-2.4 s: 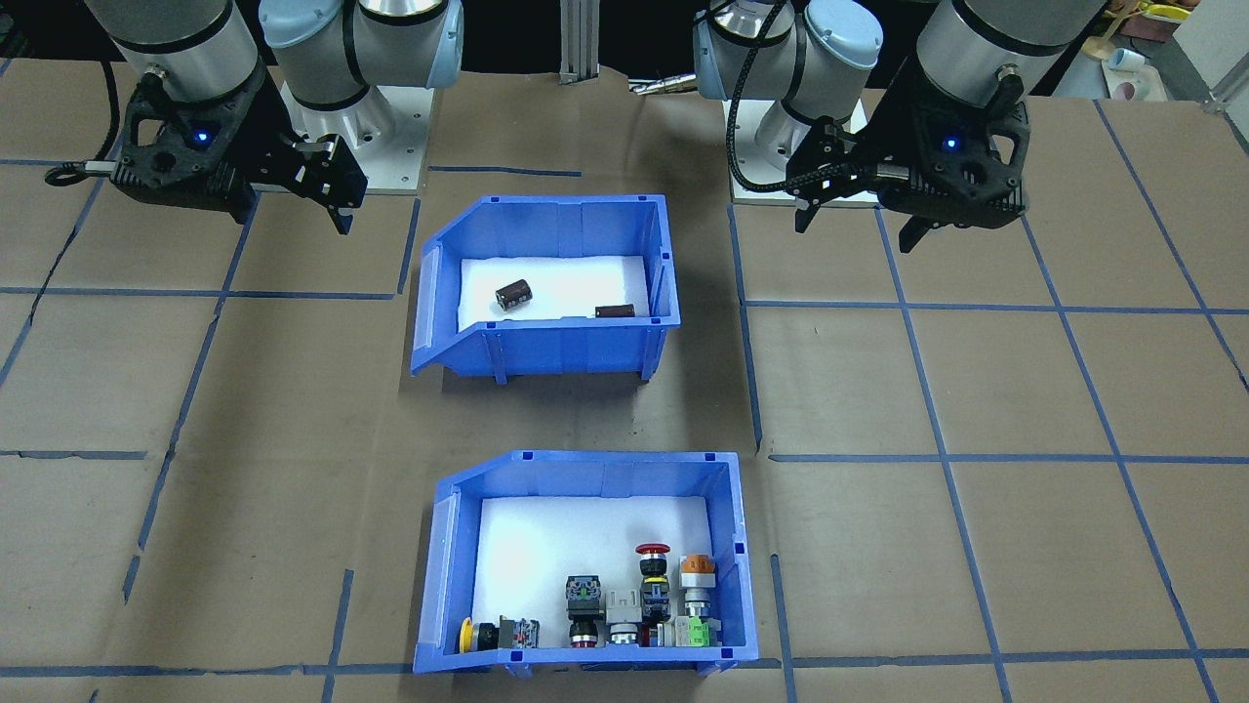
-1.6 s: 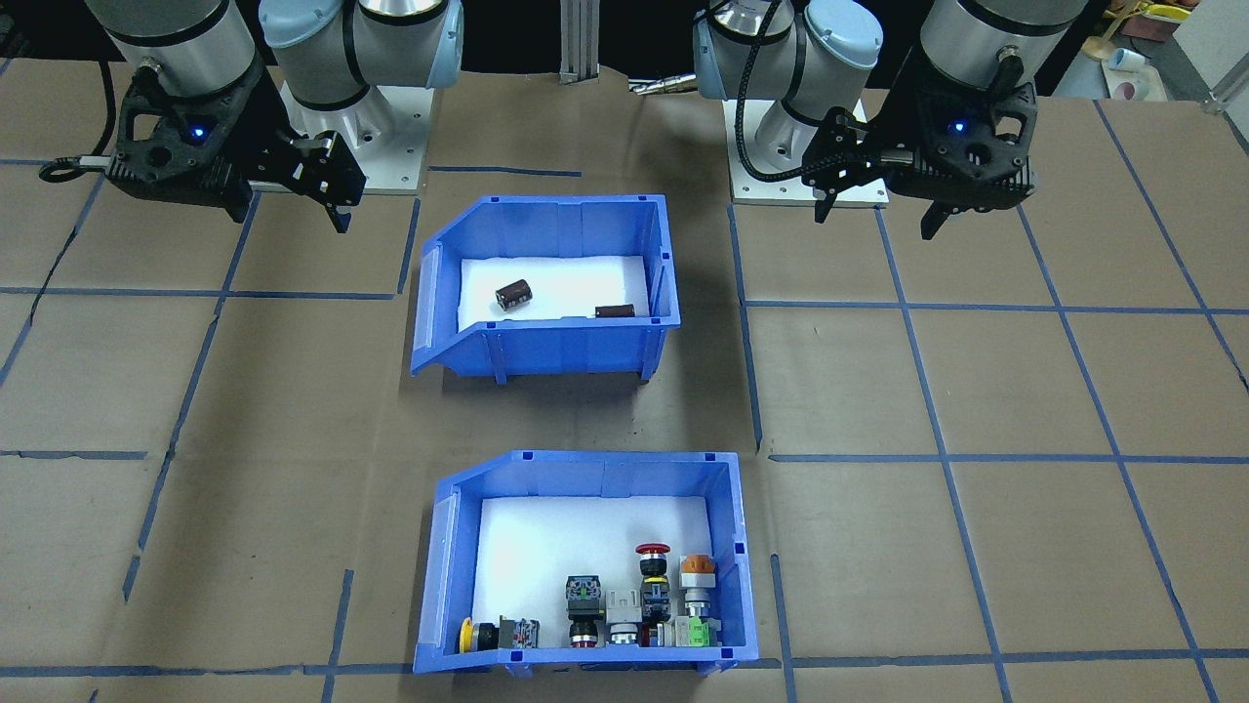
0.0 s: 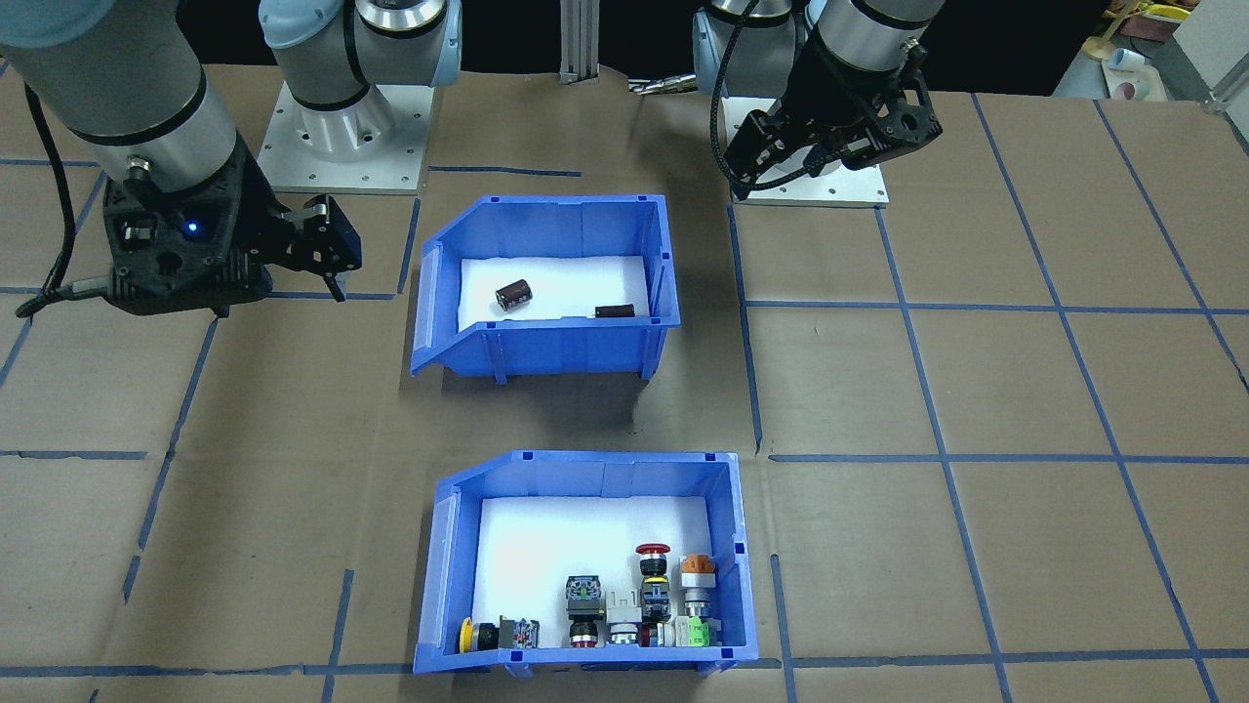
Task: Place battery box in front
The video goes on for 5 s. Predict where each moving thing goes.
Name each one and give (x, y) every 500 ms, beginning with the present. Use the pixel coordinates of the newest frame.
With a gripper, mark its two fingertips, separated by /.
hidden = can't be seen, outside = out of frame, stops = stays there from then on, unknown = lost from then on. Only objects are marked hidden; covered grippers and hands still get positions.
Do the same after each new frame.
blue bin with batteries: (548, 287) (548, 287) (548, 287) (548, 287) (548, 287) (548, 287) (542, 278) (575, 273) (609, 283) (638, 300) (666, 318)
blue bin with push buttons: (587, 560) (587, 560) (587, 560) (587, 560) (587, 560) (587, 560) (587, 560) (587, 563) (507, 573) (381, 587) (255, 601)
left gripper: (340, 299)/(222, 314) (384, 392)/(339, 392) (429, 485)/(454, 469) (496, 495)/(517, 481) (563, 505)/(581, 493) (630, 515)/(644, 505) (639, 526)/(647, 514) (628, 513)/(633, 500) (529, 515)/(536, 501) (384, 528)/(394, 514) (238, 542)/(252, 527)
right gripper: (740, 197)/(812, 178) (669, 193)/(710, 177) (599, 190)/(611, 176) (594, 195)/(604, 182) (589, 201)/(597, 187) (584, 206)/(590, 193) (582, 210)/(586, 196) (615, 200)/(619, 188) (644, 209)/(649, 197) (664, 229)/(671, 218) (685, 250)/(694, 238)

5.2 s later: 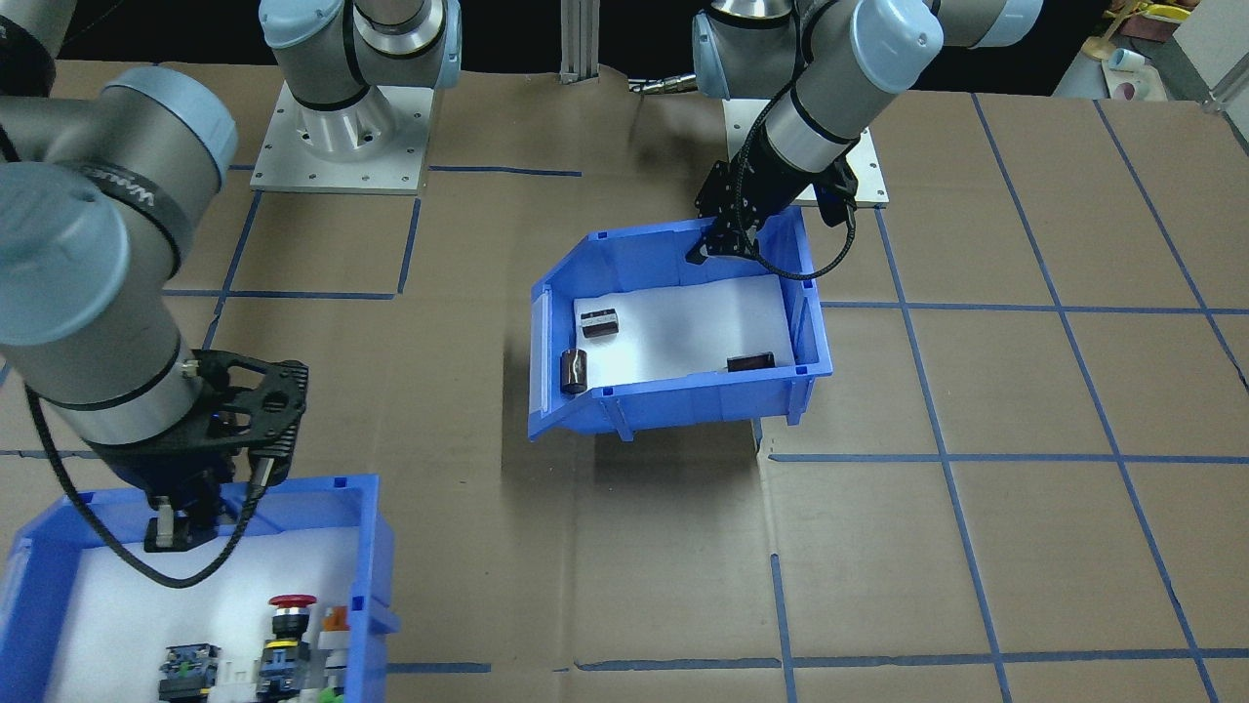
blue bin with batteries: (679, 326) (654, 401) (623, 457) (588, 499) (553, 542) (544, 554) stops
blue bin with push buttons: (195, 607) (151, 563) (151, 503) (183, 432) (215, 361) (269, 323) (331, 295) (392, 285) (441, 286) (470, 298) (498, 310)
left gripper: (170, 549)/(185, 533) (99, 491)/(114, 476) (98, 427)/(111, 414) (146, 358)/(156, 347) (193, 290)/(202, 280) (266, 253)/(272, 243) (347, 225)/(351, 215) (414, 218)/(417, 207) (465, 221)/(467, 210) (492, 234)/(494, 223) (520, 248)/(522, 236)
right gripper: (695, 260)/(705, 248) (674, 329)/(685, 314) (648, 381)/(660, 365) (617, 421)/(630, 405) (587, 461)/(601, 445) (605, 474)/(613, 433) (638, 478)/(640, 403) (693, 415)/(720, 356) (742, 344)/(799, 310) (771, 292)/(849, 277) (801, 240)/(900, 244)

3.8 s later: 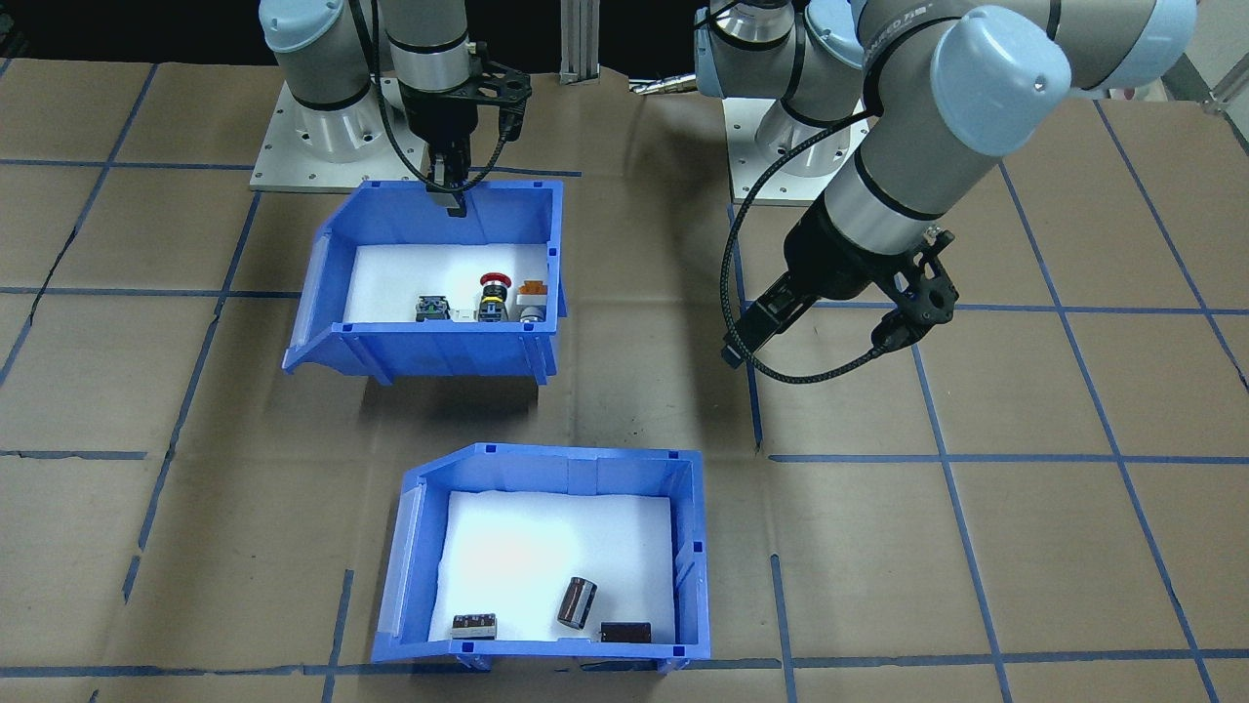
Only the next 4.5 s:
blue bin with push buttons: (431, 281) (460, 293) (488, 306) (503, 312) stops
left gripper: (455, 217)/(457, 205) (482, 230)/(484, 218) (510, 243)/(512, 231) (517, 252)/(519, 239) (498, 255)/(502, 240) (424, 279)/(460, 242) (357, 299)/(400, 250) (341, 301)/(318, 269) (325, 302)/(236, 287) (328, 295)/(224, 283)
right gripper: (732, 363)/(781, 322) (761, 311)/(831, 289) (790, 259)/(882, 256) (805, 235)/(908, 242) (803, 244)/(904, 252) stops

